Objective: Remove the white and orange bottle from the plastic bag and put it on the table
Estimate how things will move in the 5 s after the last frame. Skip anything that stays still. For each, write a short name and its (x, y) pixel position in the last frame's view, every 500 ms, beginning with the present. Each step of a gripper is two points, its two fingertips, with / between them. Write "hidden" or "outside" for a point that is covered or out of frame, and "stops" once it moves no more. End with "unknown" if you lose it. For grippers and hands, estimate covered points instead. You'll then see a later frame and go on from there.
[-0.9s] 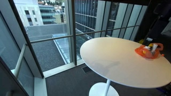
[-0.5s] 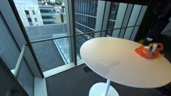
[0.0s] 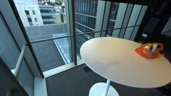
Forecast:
black robot gripper: outside (132, 34)/(141, 35) (132, 33)/(141, 34) (133, 33)/(141, 34) (133, 34)/(142, 35) (134, 36)/(143, 37) (135, 38)/(145, 39) (136, 41)/(146, 42) (137, 43)/(147, 45) (138, 45)/(149, 47) (140, 47)/(151, 48)

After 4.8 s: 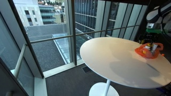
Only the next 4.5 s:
white and orange bottle: (146, 50) (146, 50) (146, 50) (145, 50) (144, 48) (139, 41) (133, 42) (130, 46) (130, 53) (129, 55)
black robot gripper: (140, 46)/(150, 47) (141, 47)/(151, 48) (142, 47)/(151, 48) (142, 47)/(151, 48) (143, 44)/(148, 45) (138, 37)/(144, 38) (132, 37)/(137, 39) (129, 42)/(134, 43) (129, 49)/(134, 49) (128, 50)/(136, 49)

